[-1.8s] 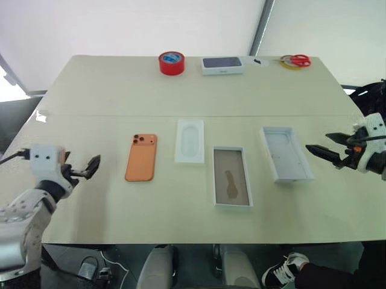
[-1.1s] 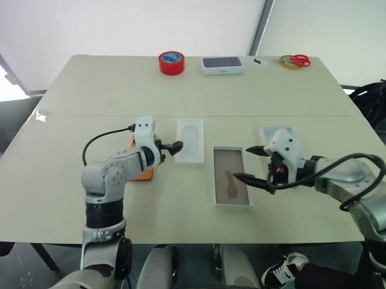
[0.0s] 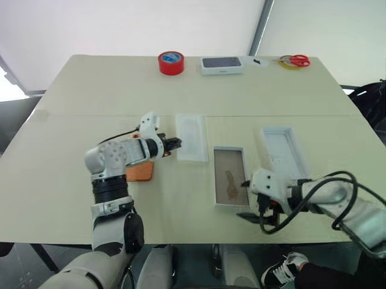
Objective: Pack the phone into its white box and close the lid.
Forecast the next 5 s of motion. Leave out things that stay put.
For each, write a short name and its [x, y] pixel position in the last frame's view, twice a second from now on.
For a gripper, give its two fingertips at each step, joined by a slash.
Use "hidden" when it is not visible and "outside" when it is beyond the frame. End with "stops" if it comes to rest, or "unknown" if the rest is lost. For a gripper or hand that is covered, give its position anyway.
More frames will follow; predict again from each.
white insert tray: [192, 138] [172, 134] [163, 126] [183, 135] [189, 140] [194, 145] stops
white box base: [232, 177] [223, 170] [201, 148] [199, 149] [199, 149] [198, 149] [196, 150] stops
left gripper: [182, 141]/[180, 145] [164, 139]/[162, 143] [154, 132]/[152, 137] [171, 140]/[169, 146] [165, 143]/[158, 143] [158, 145]/[147, 141] [151, 163]/[138, 151] [141, 160]/[122, 152] [136, 157]/[125, 161] [149, 157]/[135, 162] [148, 155]/[140, 160]
right gripper: [236, 214]/[241, 185] [223, 201]/[225, 196] [204, 173]/[207, 165] [213, 160]/[216, 139] [209, 150]/[211, 137] [204, 141]/[207, 134] [193, 143]/[195, 140] [182, 140]/[183, 137] [151, 166]/[153, 163] stops

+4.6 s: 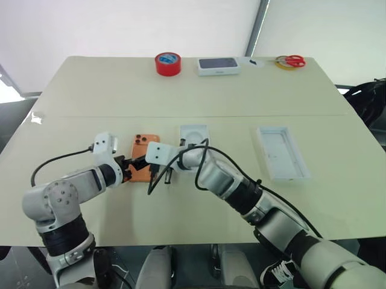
orange phone: [144, 158] [143, 157] [149, 152] [167, 148] [185, 144] [198, 145] [198, 148] [198, 148] [213, 149] [248, 163] [253, 166]
white box base: [194, 150] [194, 150] [195, 150] [197, 150] [198, 149] [200, 149] [200, 149] [200, 149] [214, 151] [249, 165] [254, 168]
white box lid with phone picture: [283, 154] [282, 153] [281, 153] [283, 153] [285, 154] [286, 154] [286, 154] [286, 154] [291, 157] stops
left gripper: [151, 157]/[138, 162] [148, 155]/[140, 159] [150, 150]/[147, 154] [167, 146]/[164, 150] [185, 142]/[182, 146] [198, 138]/[191, 143] [184, 126]/[180, 132] [171, 148]/[168, 151] [198, 148]/[196, 151] [231, 161]/[229, 163] [224, 156]/[221, 159]
right gripper: [150, 166]/[151, 163] [149, 167]/[151, 164] [157, 165]/[158, 162] [187, 159]/[188, 156] [217, 152]/[218, 149] [233, 148]/[235, 145] [230, 150]/[232, 147] [217, 149]/[218, 147] [226, 151]/[227, 148] [260, 165]/[261, 162] [274, 169]/[284, 157]

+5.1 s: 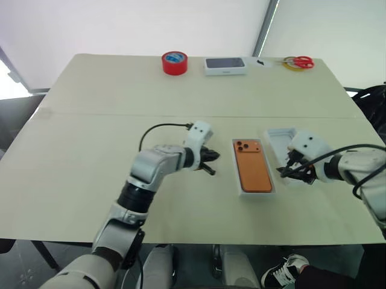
white box lid with phone picture: [289, 155] [290, 154] [293, 154] [254, 155] [218, 159] [228, 163] [238, 168] [244, 170] [251, 166] [252, 163] [253, 163]
left gripper: [220, 155]/[218, 157] [212, 161]/[210, 163] [215, 168]/[213, 170] [207, 153]/[205, 155] [203, 141]/[202, 144] [207, 148]/[206, 150] [211, 154]/[210, 156] [215, 171]/[213, 173] [230, 165]/[228, 166] [232, 153]/[230, 155] [233, 154]/[231, 156]
right gripper: [276, 169]/[288, 155] [274, 159]/[284, 151] [273, 157]/[277, 156] [240, 157]/[243, 156] [207, 157]/[211, 155] [234, 154]/[237, 150] [261, 151]/[263, 145] [268, 154]/[270, 149] [265, 157]/[266, 153] [266, 157]/[267, 154] [264, 154]/[266, 150]

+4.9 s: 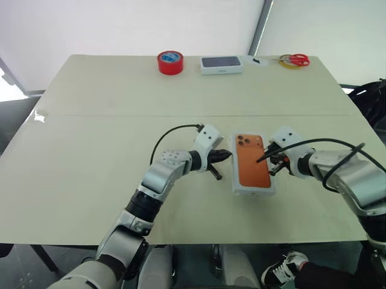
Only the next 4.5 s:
left gripper: [232, 153]/[230, 155] [232, 155]/[230, 157] [230, 150]/[229, 152] [243, 143]/[241, 146] [246, 149]/[244, 151] [244, 156]/[242, 158] [242, 163]/[240, 165] [240, 166]/[239, 168] [241, 165]/[239, 167] [243, 146]/[241, 148]
right gripper: [264, 154]/[265, 151] [268, 152]/[270, 149] [274, 153]/[275, 150] [275, 163]/[276, 160] [273, 164]/[275, 161] [273, 164]/[275, 161] [273, 164]/[275, 161] [273, 164]/[275, 161] [270, 162]/[271, 160] [266, 179]/[267, 176]

